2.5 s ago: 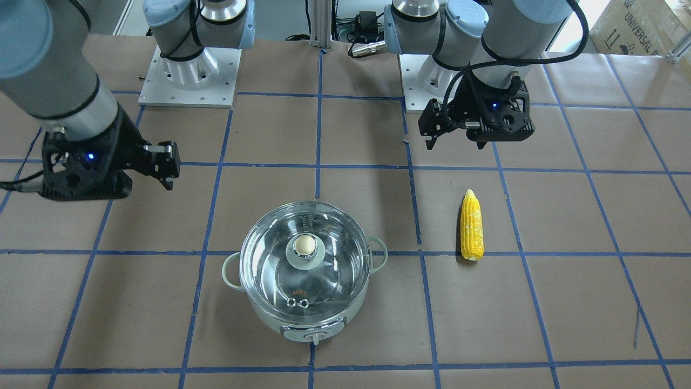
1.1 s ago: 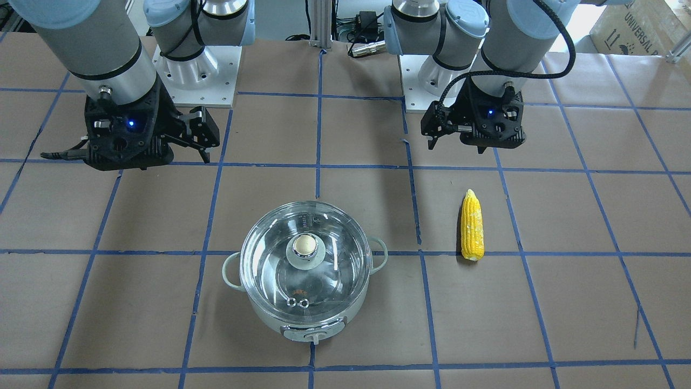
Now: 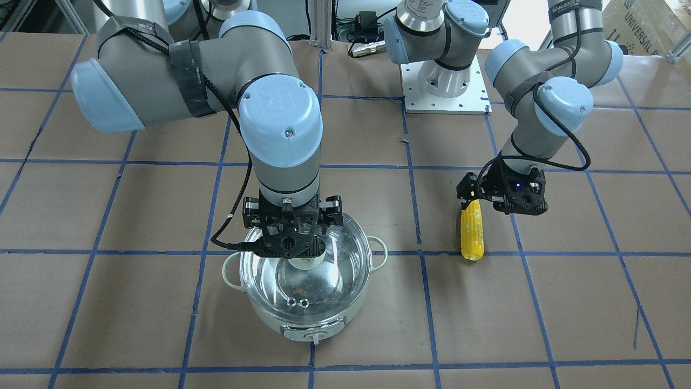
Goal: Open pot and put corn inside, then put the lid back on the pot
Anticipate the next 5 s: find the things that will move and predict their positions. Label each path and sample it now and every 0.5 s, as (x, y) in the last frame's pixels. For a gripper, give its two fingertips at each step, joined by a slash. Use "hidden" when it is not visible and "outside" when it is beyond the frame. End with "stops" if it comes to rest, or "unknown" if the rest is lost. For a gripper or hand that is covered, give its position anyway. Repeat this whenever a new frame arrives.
glass pot lid: (306, 259) (306, 259) (295, 258) (278, 257) (262, 255) (223, 259) (167, 268) (111, 277) (105, 277) (101, 278) (100, 278)
yellow corn cob: (472, 226) (472, 226) (474, 225) (477, 223) (481, 221) (468, 210) (442, 191) (414, 173) (347, 232) (302, 271) (299, 272)
robot's left gripper: (503, 210)/(464, 206) (495, 231)/(458, 226) (492, 239)/(455, 233) (488, 241)/(454, 236) (484, 243)/(466, 240) (490, 224)/(480, 223) (462, 201)/(450, 202) (399, 193)/(387, 195) (335, 230)/(323, 233) (309, 276)/(296, 279) (306, 286)/(295, 289)
robot's right gripper: (320, 231)/(270, 231) (324, 248)/(277, 247) (319, 252)/(282, 250) (313, 251)/(287, 250) (298, 242)/(270, 241) (220, 251)/(190, 252) (134, 261)/(105, 264) (110, 267)/(82, 271) stops

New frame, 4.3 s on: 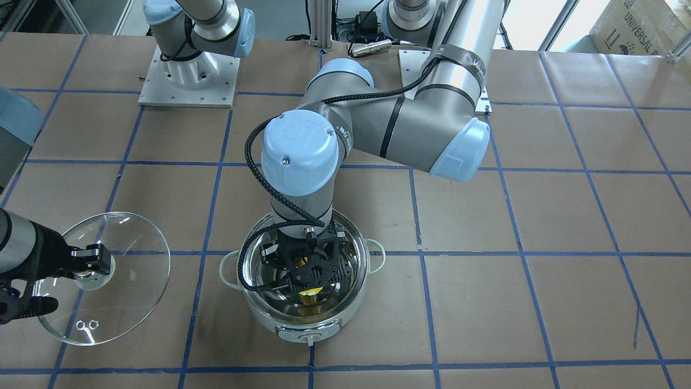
glass pot lid: (102, 278) (100, 278) (99, 278) (97, 279) (122, 274) (148, 269) (187, 265) (245, 264) (292, 263) stops
robot's left gripper: (314, 264)/(301, 267) (306, 285)/(293, 288) (307, 286)/(296, 287) (321, 285)/(286, 288) (346, 285)/(296, 284) (423, 251)/(373, 247) (492, 193)/(444, 192) (497, 173)/(449, 172) (497, 166)/(450, 165) (504, 167)/(457, 167) (506, 166)/(459, 167)
robot's right gripper: (107, 267)/(79, 271) (107, 267)/(79, 270) (105, 267)/(77, 270) (104, 267)/(76, 271) (99, 263)/(68, 267) (165, 251)/(133, 255) (257, 234)/(226, 235) (296, 236)/(268, 236) (304, 254)/(277, 253) (305, 259)/(278, 258) (308, 258)/(281, 258)

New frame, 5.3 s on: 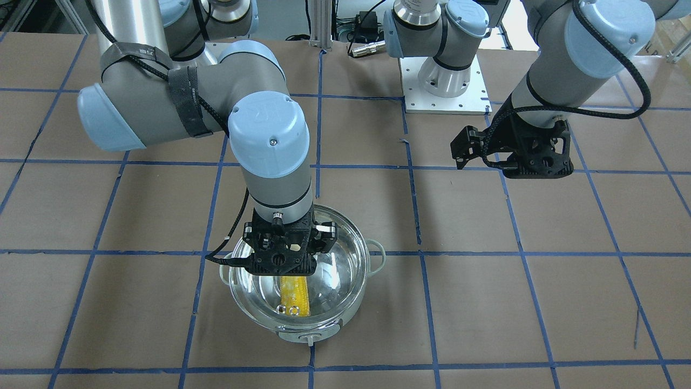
robot's left gripper: (506, 166)/(459, 166) (504, 162)/(458, 165) (498, 157)/(453, 163) (495, 151)/(450, 158) (489, 144)/(446, 151) (493, 143)/(449, 150) (498, 143)/(453, 150) stops
robot's right gripper: (309, 257)/(282, 257) (310, 256)/(283, 255) (317, 254)/(290, 254) (315, 252)/(289, 252) (315, 252)/(287, 252) (317, 254)/(277, 254) (275, 242)/(221, 246) (207, 177)/(149, 188) (195, 159)/(135, 170) (188, 161)/(127, 169) (188, 159)/(127, 167)

